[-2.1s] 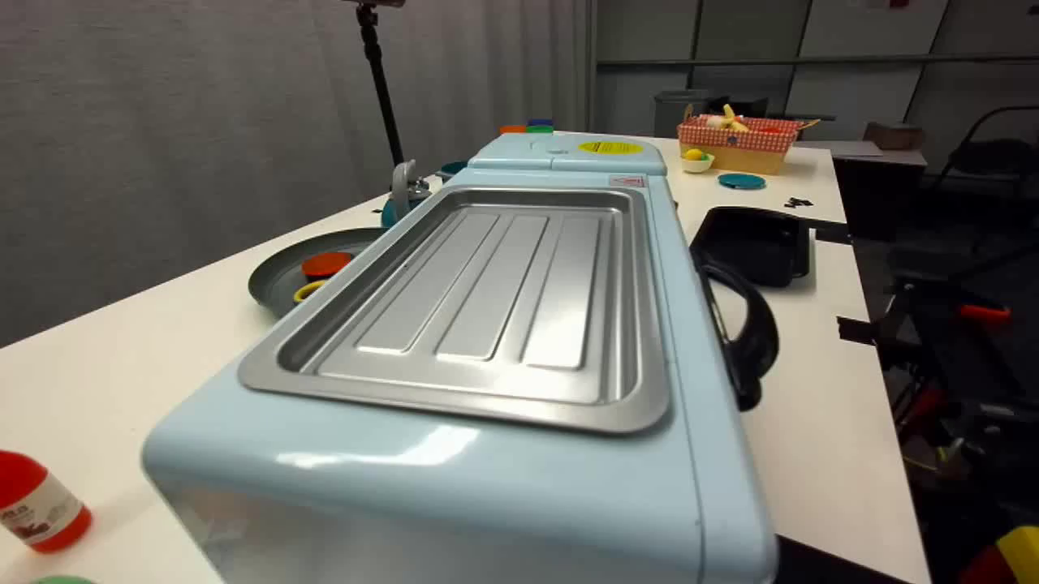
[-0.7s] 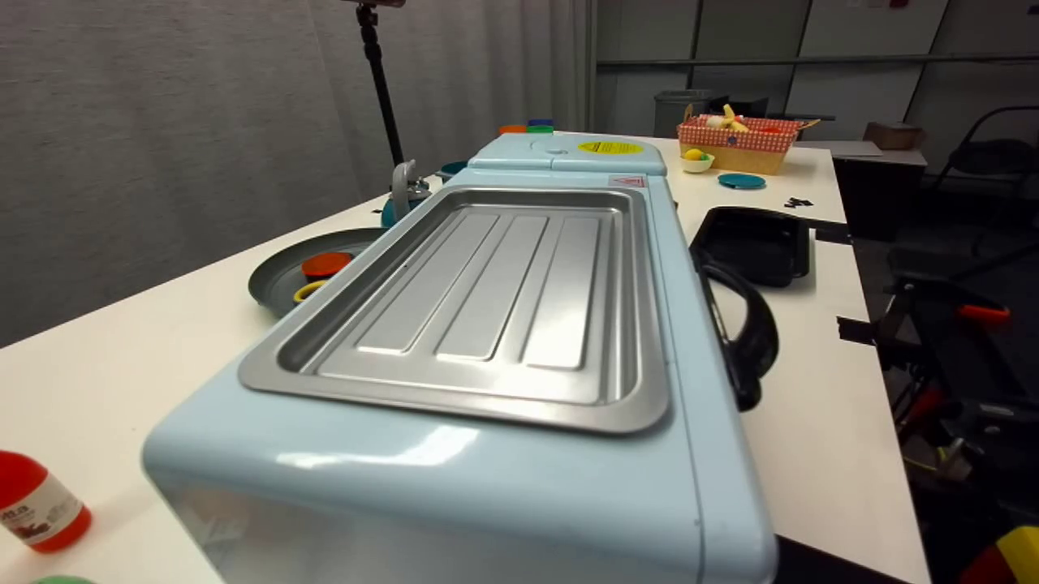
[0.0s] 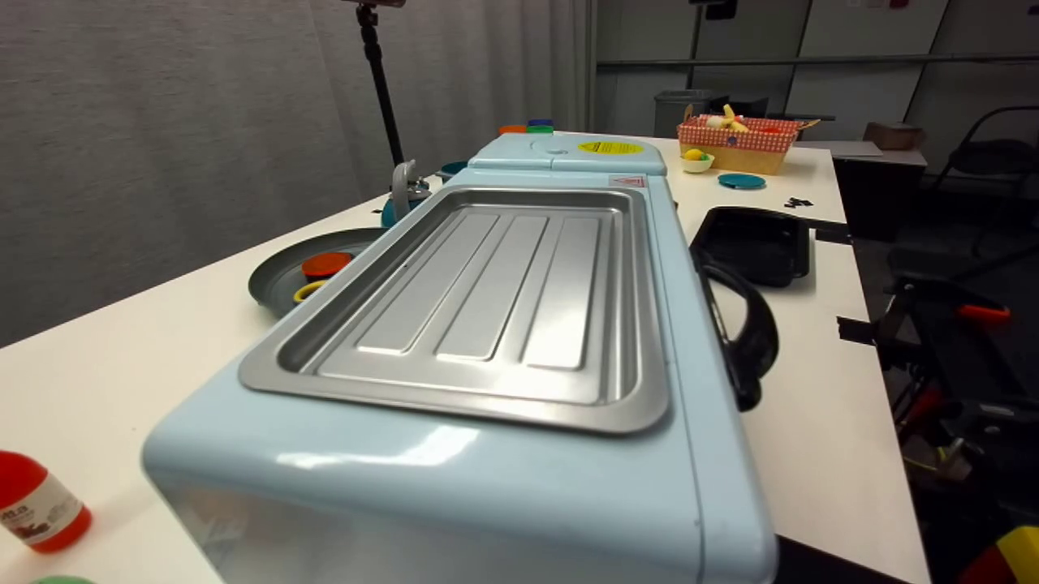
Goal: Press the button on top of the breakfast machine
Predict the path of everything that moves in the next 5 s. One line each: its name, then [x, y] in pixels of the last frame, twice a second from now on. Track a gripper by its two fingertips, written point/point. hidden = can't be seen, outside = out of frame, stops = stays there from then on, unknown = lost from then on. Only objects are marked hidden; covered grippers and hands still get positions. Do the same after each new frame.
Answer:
gripper: [719, 18]/[708, 6] [656, 37]/[639, 41] [599, 51]/[575, 60] [567, 69]/[547, 78] [559, 81]/[556, 83] [565, 99]/[565, 99] [571, 118]/[571, 119] [576, 140]/[576, 141] [573, 151]/[573, 152] stops

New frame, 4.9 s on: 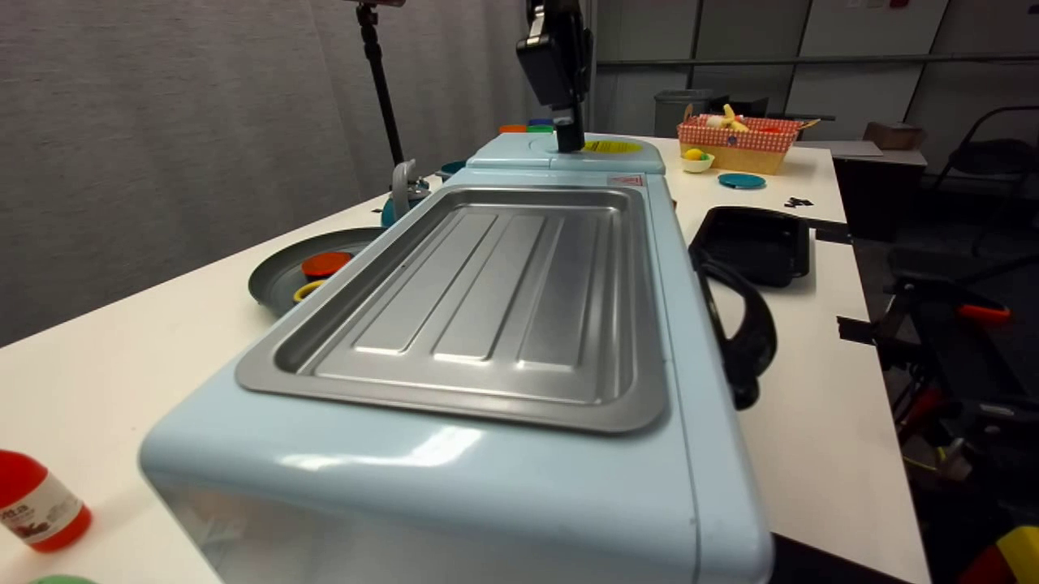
light blue breakfast machine: [492, 373] [495, 373] [495, 373] [495, 373] [495, 373] [496, 373] [500, 373] [503, 373] [511, 374] stops
gripper: [572, 150]/[572, 151] [551, 130]/[551, 130] [542, 118]/[541, 118] [546, 133]/[546, 133] [552, 147]/[551, 148] [553, 149]/[553, 149] [567, 150]/[566, 150] [569, 150]/[569, 151] [593, 149]/[592, 150] [645, 156]/[645, 156] [666, 106]/[666, 107]

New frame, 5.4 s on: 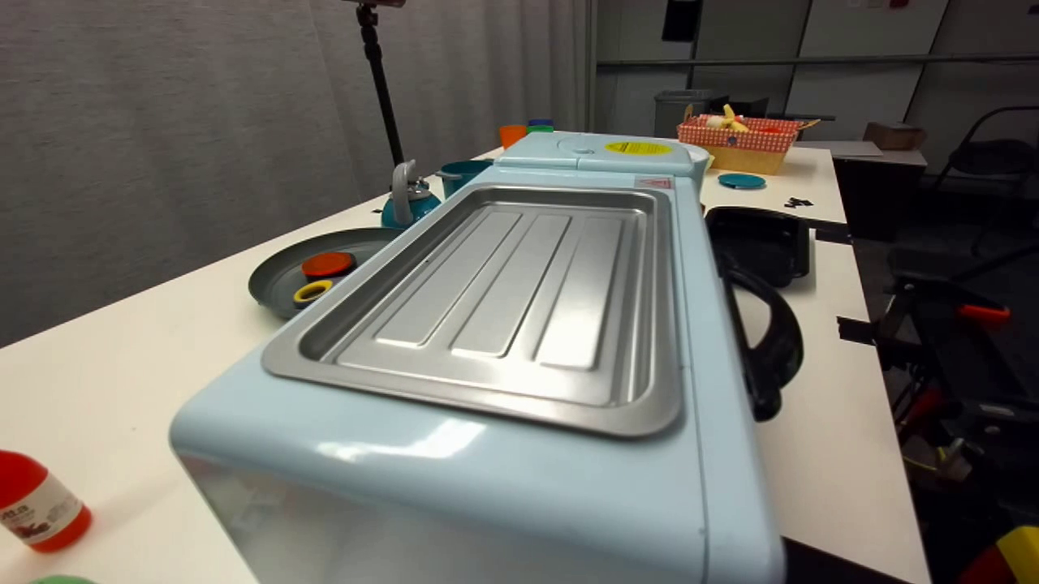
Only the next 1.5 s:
gripper: [676, 41]/[676, 41] outside outside outside

